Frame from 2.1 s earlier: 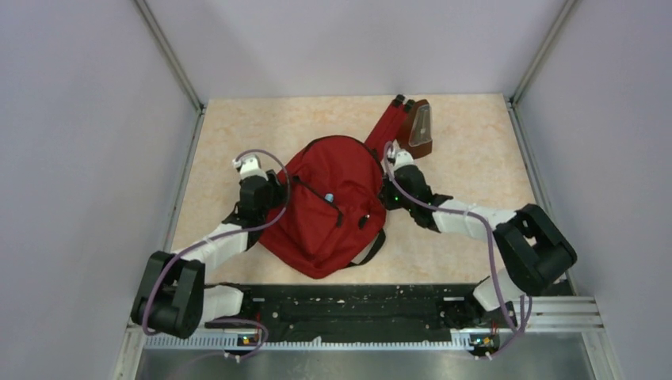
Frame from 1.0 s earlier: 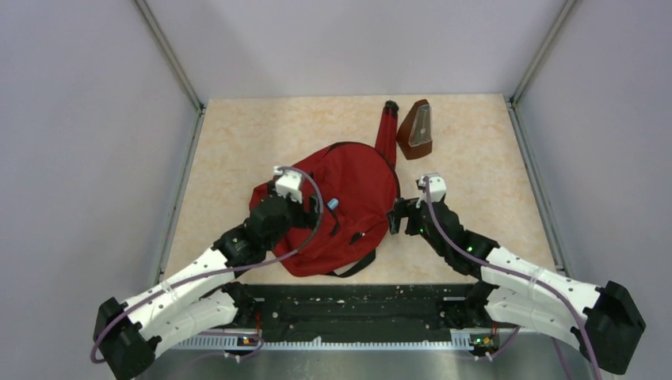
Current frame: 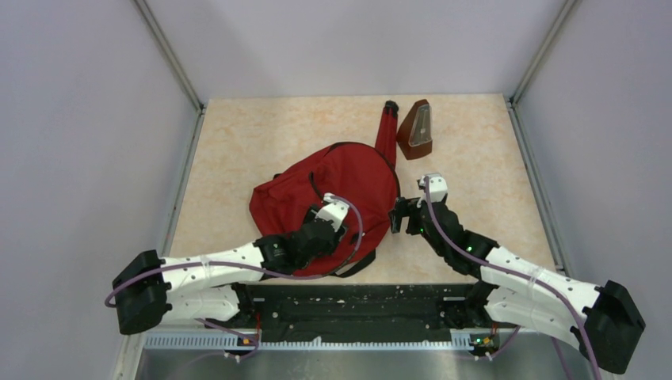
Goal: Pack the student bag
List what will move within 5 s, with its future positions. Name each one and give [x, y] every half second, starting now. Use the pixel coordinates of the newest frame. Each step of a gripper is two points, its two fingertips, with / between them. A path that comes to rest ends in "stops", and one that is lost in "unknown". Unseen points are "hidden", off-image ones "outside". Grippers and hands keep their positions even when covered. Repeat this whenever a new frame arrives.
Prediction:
robot's left gripper: [320, 222]/[337, 233] [328, 223]/[336, 228] [333, 224]/[333, 224] [335, 226]/[335, 226] [333, 224]/[334, 225] [334, 223]/[334, 223] [332, 216]/[332, 216] [324, 206]/[324, 206] stops
robot's right gripper: [390, 211]/[417, 207] [390, 211]/[417, 207] [388, 210]/[414, 202] [364, 223]/[384, 206] [361, 222]/[381, 204] [358, 227]/[376, 208] [342, 237]/[361, 216] [351, 224]/[352, 224] [357, 227]/[358, 227] [331, 229]/[353, 208] [332, 215]/[334, 213]

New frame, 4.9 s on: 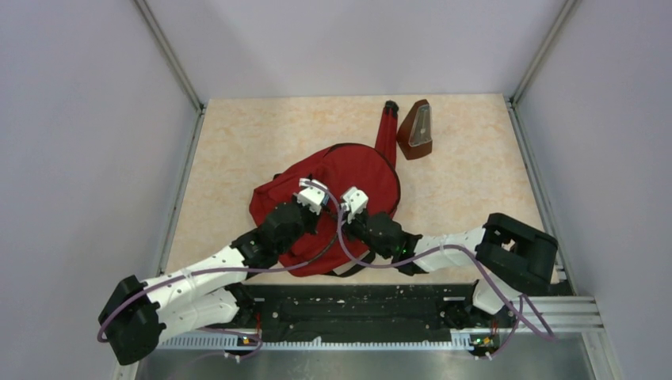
robot's left gripper: [321, 205]/[321, 205] [319, 203]/[319, 203] [316, 198]/[316, 198] [314, 208]/[314, 208] [314, 210]/[314, 210] [311, 210]/[311, 210] [311, 206]/[311, 206] [310, 201]/[310, 201] [311, 182]/[311, 182] [303, 173]/[303, 173] [298, 172]/[309, 174]
robot's right gripper: [332, 215]/[334, 213] [340, 231]/[340, 230] [338, 237]/[350, 227] [326, 191]/[338, 183] [306, 196]/[308, 194] [306, 203]/[314, 194] [328, 219]/[341, 204] [337, 216]/[337, 215] [345, 221]/[345, 220] [350, 224]/[350, 223] [347, 228]/[358, 220]

